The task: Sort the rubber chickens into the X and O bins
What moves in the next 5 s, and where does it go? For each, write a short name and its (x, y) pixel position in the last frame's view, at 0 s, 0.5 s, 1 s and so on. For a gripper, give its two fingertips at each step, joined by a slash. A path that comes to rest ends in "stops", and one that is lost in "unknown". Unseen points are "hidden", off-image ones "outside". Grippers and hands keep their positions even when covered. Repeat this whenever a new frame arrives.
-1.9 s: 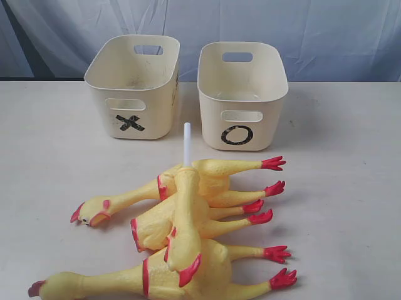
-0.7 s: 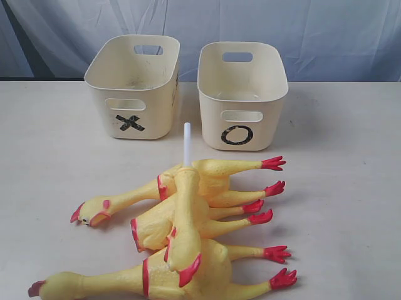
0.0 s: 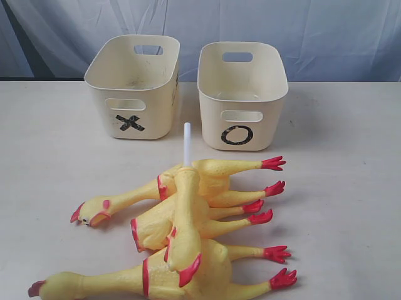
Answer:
robot's right gripper: outside outside outside outside outside outside outside outside (376, 213)/(377, 213) (343, 217)/(343, 217) (344, 203)/(344, 203)

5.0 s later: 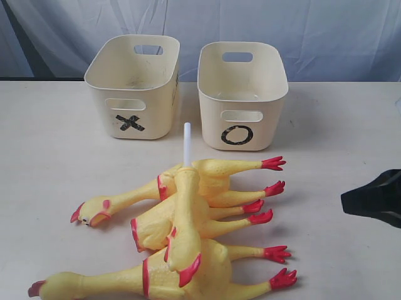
robot's left gripper: outside outside outside outside outside outside (40, 143)/(41, 143) (128, 176)/(128, 176) (170, 172)/(171, 172) (180, 180)/(189, 181) (175, 178)/(205, 180)
robot's right gripper: (344, 203)/(344, 203) (342, 199)/(342, 199) (341, 198)/(341, 198) (340, 198)/(340, 197) (337, 195)/(338, 195) (335, 194)/(335, 193) (334, 193)/(335, 193) (332, 191)/(333, 191) stops

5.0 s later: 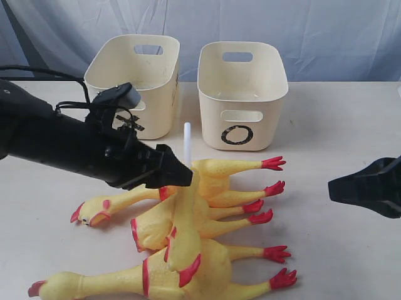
rubber chicken head with white tube: (185, 222) (185, 222) (185, 223) (174, 219) (174, 216) (158, 170) (131, 96) (111, 38) (113, 36) (119, 54) (133, 83)
robot's left gripper: (175, 178)/(205, 180) (181, 184)/(212, 185) (191, 191)/(221, 196) (195, 190)/(213, 194) (200, 193)/(210, 195) (205, 162)/(215, 165) (153, 72)/(163, 72) outside (133, 6)/(142, 10) (140, 32)/(149, 36) (138, 48)/(162, 60)
robot's right gripper: (331, 190)/(331, 190) (331, 190)/(331, 190) (331, 190)/(331, 190) (331, 190)/(331, 190) (331, 190)/(331, 190) (331, 190)/(331, 190) (331, 190)/(331, 190) (330, 189)/(330, 189) (329, 187)/(329, 187) (326, 185)/(327, 184) (325, 184)/(325, 184)

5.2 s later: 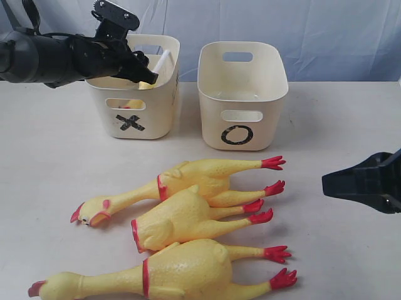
robot's left gripper: (137, 48)/(162, 60) (139, 38)/(163, 50) (147, 51)/(156, 57) (129, 109)/(129, 109) (111, 151)/(111, 151) (134, 210)/(134, 210) (153, 176)/(167, 216) (168, 194)/(178, 234) (182, 196)/(192, 238) (180, 188)/(191, 229) (181, 192)/(191, 234)

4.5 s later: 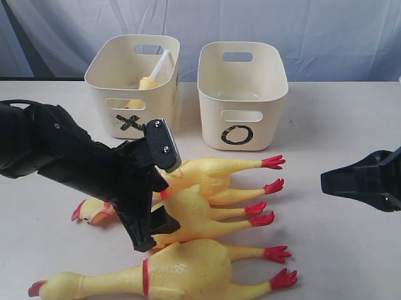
headless rubber chicken body: (189, 219) (189, 220) (190, 220) (191, 224) (192, 220) (187, 168) (171, 79) (145, 31) (136, 40) (127, 49) (126, 65)
robot's left gripper: (180, 188)/(191, 229) (181, 192)/(191, 234) (180, 205)/(190, 244) (181, 209)/(188, 239) (185, 217)/(188, 247) (183, 170)/(189, 200) (162, 87)/(182, 111) (124, 27)/(148, 43) (138, 42)/(158, 50) (124, 51)/(144, 56) (123, 58)/(144, 63)

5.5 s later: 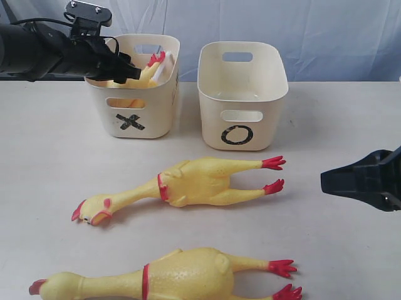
robot's left gripper: (121, 58)/(148, 66) (133, 50)/(151, 55) (133, 47)/(134, 47) (93, 107)/(93, 107) (43, 136)/(43, 136) outside outside stops
robot's right gripper: (323, 181)/(323, 181) (323, 181)/(323, 181) (323, 180)/(323, 180) (321, 175)/(322, 174) (299, 151)/(299, 151) (240, 133)/(240, 133) (118, 220)/(121, 214) (83, 287)/(102, 235) (71, 299)/(88, 249) outside/(94, 259) outside/(91, 269)

